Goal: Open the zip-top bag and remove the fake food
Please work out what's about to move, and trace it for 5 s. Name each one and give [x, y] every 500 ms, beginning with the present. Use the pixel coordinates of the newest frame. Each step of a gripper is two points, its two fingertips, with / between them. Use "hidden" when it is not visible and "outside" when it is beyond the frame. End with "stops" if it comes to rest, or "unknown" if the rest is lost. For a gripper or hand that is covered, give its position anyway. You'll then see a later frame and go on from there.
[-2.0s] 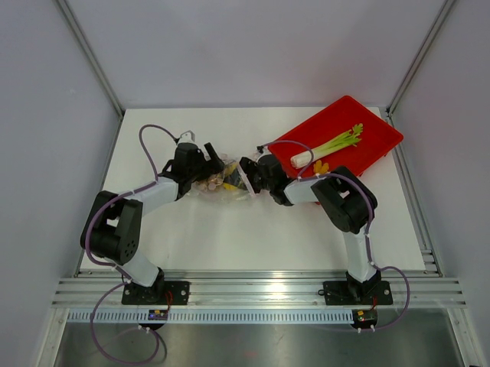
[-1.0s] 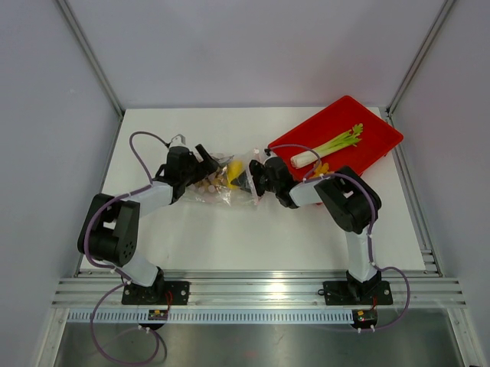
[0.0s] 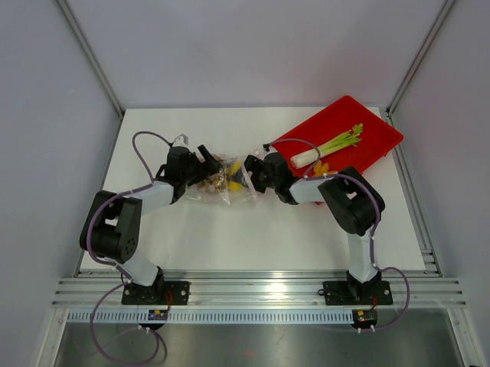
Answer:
yellow fake fruit: [236, 177] [237, 177] [238, 177] [238, 178] [240, 182] [247, 185] [250, 186] stops
robot's left gripper: [203, 174]/[221, 165] [205, 175]/[222, 166] [207, 175]/[225, 167] [203, 175]/[221, 166] [188, 176]/[206, 164] [185, 178]/[203, 165] stops
robot's right gripper: [231, 178]/[244, 184] [232, 176]/[246, 182] [233, 176]/[244, 180] [235, 177]/[246, 181] [237, 181]/[248, 187] [240, 182]/[252, 188] [241, 181]/[254, 186] [240, 187]/[256, 192] [240, 186]/[258, 191] [242, 181]/[258, 188] [241, 180]/[256, 187]

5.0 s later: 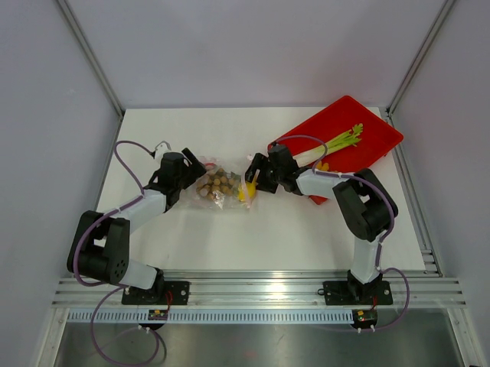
yellow fake fruit: [249, 190] [249, 190] [252, 187] [256, 184] [274, 179] [294, 174] [310, 170] hidden [312, 167] stops
robot's right gripper: [241, 180]/[256, 187] [241, 182]/[255, 189] [240, 183]/[253, 189] [246, 179]/[259, 184] [277, 158]/[290, 166] [304, 155]/[316, 165] [310, 158]/[325, 170] [281, 165]/[291, 172] [264, 182]/[267, 184] [246, 182]/[251, 185] [236, 174]/[245, 178]

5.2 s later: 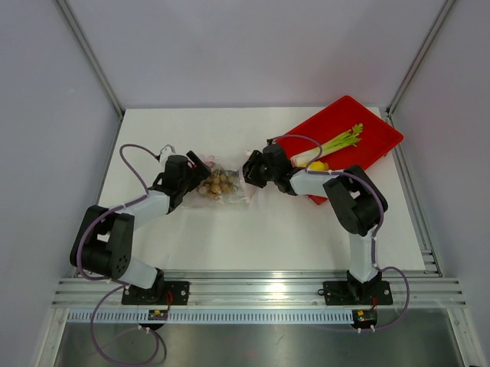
clear zip-top bag: [215, 180] [214, 180] [213, 179] [212, 178] [207, 179] [203, 180] [197, 180] [194, 180] [195, 181] [197, 183] [199, 184]
bunch of tan longans: [217, 183] [218, 184] [219, 184] [218, 184] [213, 184] [208, 184] [203, 183] [202, 182] [207, 185] [214, 190] [219, 194]
red chili pepper: [204, 165] [204, 164] [204, 164] [203, 164] [198, 164] [194, 164] [189, 163] [186, 163] [186, 164] [189, 166] [192, 167]
robot's left gripper: [191, 182]/[208, 168] [195, 183]/[212, 169] [196, 183]/[212, 170] [196, 183]/[212, 169] [194, 183]/[211, 169] [183, 188]/[198, 172] [180, 189]/[193, 172] [182, 191]/[194, 174] [179, 193]/[191, 176] [175, 193]/[186, 175] [175, 194]/[187, 176]
robot's right gripper: [236, 174]/[244, 179] [233, 172]/[241, 178] [231, 164]/[237, 172] [243, 174]/[251, 183] [239, 170]/[248, 180] [229, 168]/[238, 177] [218, 171]/[226, 179] [217, 173]/[218, 175] [224, 176]/[224, 176] [231, 169]/[231, 169] [236, 168]/[236, 168]

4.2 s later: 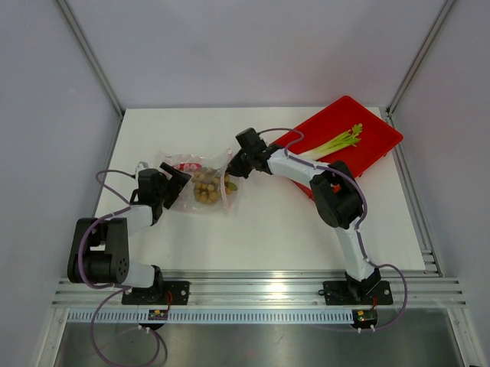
clear zip-top bag: [197, 182] [198, 183] [199, 184] [200, 185] [203, 185] stops
bunch of tan longans: [211, 187] [216, 192] [222, 196] [229, 199] [244, 194] [261, 187] [288, 166] [317, 156] [327, 152] [338, 159] [341, 161]
robot's left gripper: [177, 193]/[189, 176] [175, 193]/[186, 175] [175, 194]/[187, 175] [175, 193]/[186, 175] [174, 193]/[185, 174] [174, 192]/[185, 174] [175, 193]/[186, 175] [176, 186]/[190, 169] [175, 187]/[189, 170] [174, 186]/[189, 170] [171, 184]/[186, 168]
robot's right gripper: [227, 172]/[227, 172] [236, 167]/[236, 167] [232, 166]/[232, 166] [237, 184]/[237, 184] [256, 180]/[256, 180] [265, 168]/[265, 168] [296, 148]/[296, 148] [332, 142]/[332, 142] [344, 143]/[344, 143] [356, 125]/[363, 145] [341, 134]/[349, 154]

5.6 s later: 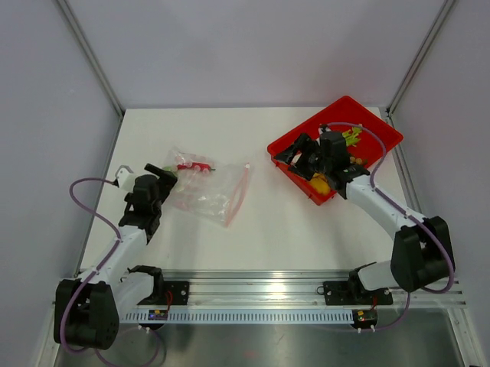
clear zip-top bag: [206, 187] [206, 187] [206, 187] [205, 187] [206, 184] [212, 181] [215, 181] [214, 181] [212, 175] [216, 179] [213, 180]
red chili pepper: [195, 167] [195, 167] [195, 167] [195, 167] [198, 166] [208, 166] [210, 166] [210, 166] [202, 161] [200, 182] [202, 183]
green fake cabbage: [168, 174] [168, 174] [168, 174] [168, 174] [172, 175] [183, 178] [186, 177] [185, 177] [181, 176] [181, 179] [184, 180]
robot's left gripper: [155, 193]/[169, 173] [151, 201]/[163, 179] [151, 200]/[163, 178] [151, 200]/[163, 179] [151, 202]/[164, 180] [153, 196]/[167, 176] [162, 193]/[174, 173] [167, 202]/[172, 180] [171, 194]/[171, 192] [167, 191]/[167, 191] [166, 190]/[166, 190]
robot's right gripper: [275, 157]/[288, 168] [238, 178]/[255, 184] [228, 188]/[246, 194] [221, 185]/[230, 189] [225, 184]/[225, 184] [232, 174]/[232, 174] [239, 176]/[239, 176] [239, 176]/[239, 176] [239, 176]/[239, 176] [248, 176]/[248, 176] [248, 174]/[248, 174]

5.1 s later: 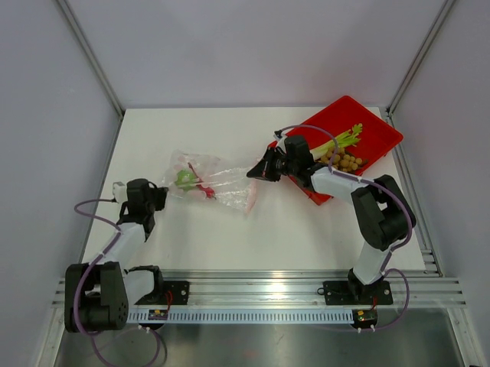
clear zip-top bag: [212, 180] [208, 182] [205, 186] [204, 189] [204, 189] [202, 186] stops
red chili pepper: [202, 183] [210, 184] [220, 188] [226, 190] [226, 190] [224, 188] [224, 185] [222, 183] [223, 182] [228, 182] [231, 182]
green fake cabbage: [185, 180] [190, 177] [199, 177] [204, 177] [204, 177] [203, 175] stops
robot's left gripper: [164, 188]/[164, 188] [158, 183]/[158, 183] [155, 190]/[155, 190] stops
robot's right gripper: [249, 175]/[249, 175] [246, 176]/[246, 176] [245, 178]/[251, 180] [254, 179]/[256, 180] [246, 194]/[250, 194] [238, 191]/[245, 192] [229, 191]/[240, 190] [230, 191]/[241, 189] [227, 196]/[237, 192] [231, 195]/[239, 192] [239, 193]/[247, 190]

